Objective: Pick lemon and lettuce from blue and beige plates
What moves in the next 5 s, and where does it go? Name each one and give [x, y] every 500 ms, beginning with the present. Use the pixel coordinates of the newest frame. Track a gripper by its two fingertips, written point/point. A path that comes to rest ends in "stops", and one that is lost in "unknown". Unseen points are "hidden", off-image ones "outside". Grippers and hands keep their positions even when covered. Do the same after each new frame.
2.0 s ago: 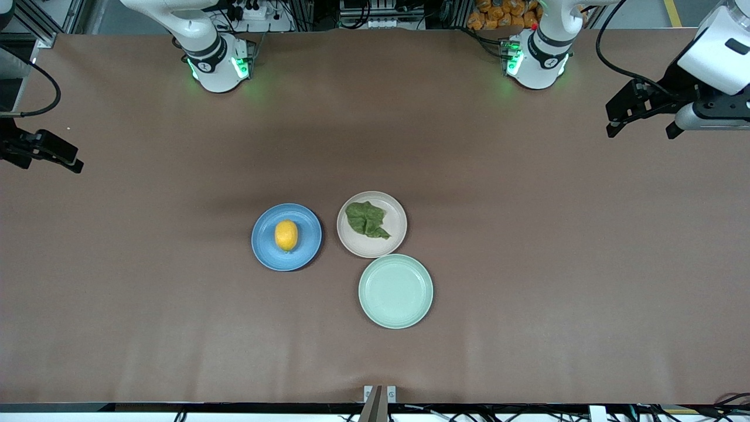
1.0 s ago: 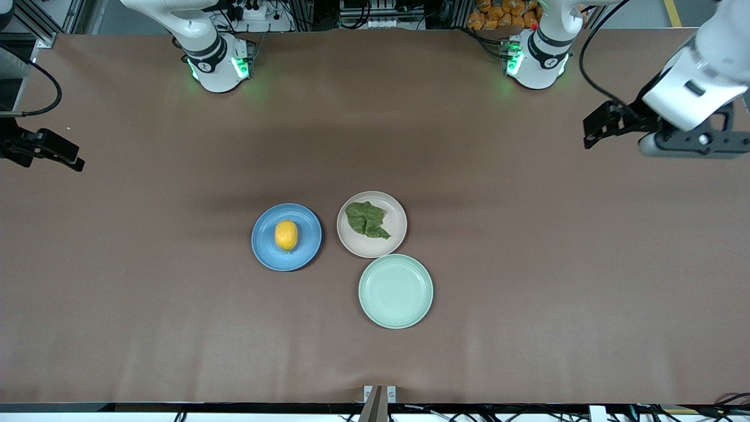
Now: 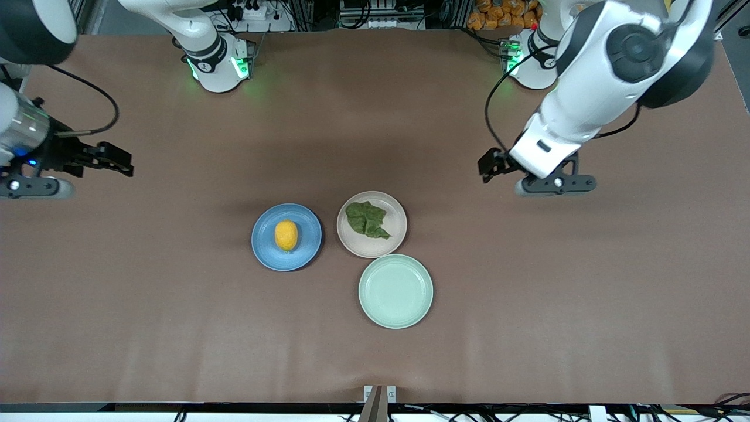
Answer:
green lettuce leaf: [367, 219] [367, 219] [367, 219] [367, 219] [367, 219] [367, 219] [367, 221] [367, 226] [375, 233] [400, 242] [426, 251]
robot's left gripper: [486, 179]/[526, 179] [436, 200]/[473, 195] [387, 226]/[420, 218] [361, 231]/[393, 225] [351, 220]/[381, 216] [354, 222]/[383, 218] [355, 221]/[381, 218] [363, 224]/[366, 224] [367, 223]/[368, 223] [393, 230]/[394, 230] [423, 242]/[424, 241]
robot's right gripper: [84, 172]/[130, 171] [104, 182]/[148, 179] [155, 212]/[197, 206] [203, 233]/[240, 226] [241, 242]/[275, 235] [255, 239]/[287, 233] [264, 236]/[294, 231] [274, 237]/[304, 232] [277, 238]/[306, 233] [282, 238]/[302, 235] [278, 235]/[297, 232]

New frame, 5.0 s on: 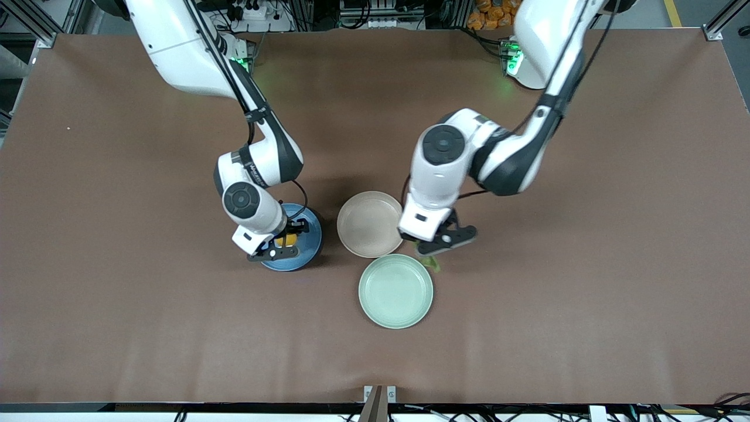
yellow lemon: [286, 237] [263, 244] [215, 250] [180, 248] [145, 246] [139, 240] [152, 233] [165, 231] [177, 236] stops
green lettuce leaf: [424, 251] [465, 263] [505, 274] [517, 266] [528, 258] [534, 255] stops
robot's left gripper: [421, 241]/[422, 241] [463, 254]/[464, 254] [505, 267]/[505, 267] [538, 273]/[539, 273] [552, 255]/[560, 256] [533, 242]/[564, 243] [520, 228]/[554, 223] [522, 195]/[554, 187] [522, 183]/[556, 177] [544, 182]/[583, 177] [583, 171]/[629, 167]
robot's right gripper: [279, 235]/[297, 232] [256, 242]/[276, 241] [210, 249]/[231, 248] [178, 249]/[201, 247] [142, 249]/[164, 246] [125, 239]/[147, 236] [147, 231]/[167, 229] [161, 232]/[180, 230] [173, 238]/[191, 236] [172, 239]/[192, 237] [156, 237]/[187, 234]

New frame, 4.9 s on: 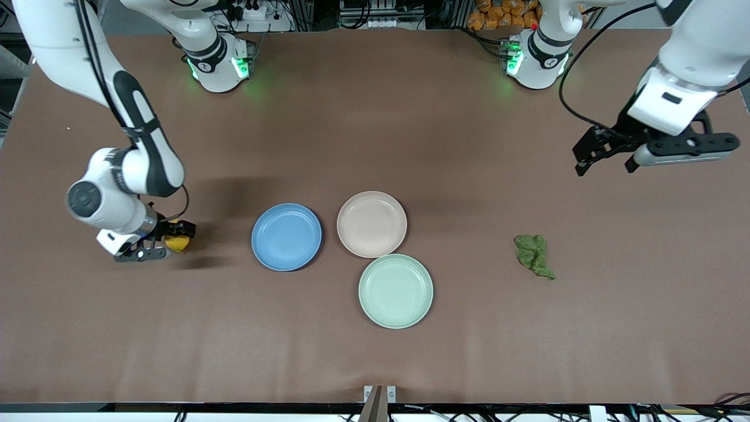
robot's left gripper: [579, 174]/[624, 170] [586, 148]/[634, 146] [599, 127]/[652, 130] [604, 126]/[658, 128] [609, 124]/[661, 127] [612, 127]/[664, 131] [611, 132]/[663, 135] [609, 133]/[661, 136] stops
robot's right gripper: [160, 238]/[191, 235] [139, 237]/[172, 233] [104, 231]/[142, 226] [70, 210]/[113, 204] [54, 167]/[98, 160] [44, 153]/[92, 149] [36, 152]/[86, 149] [44, 164]/[93, 161] [40, 162]/[90, 159] [30, 158]/[80, 156] [30, 158]/[80, 156]

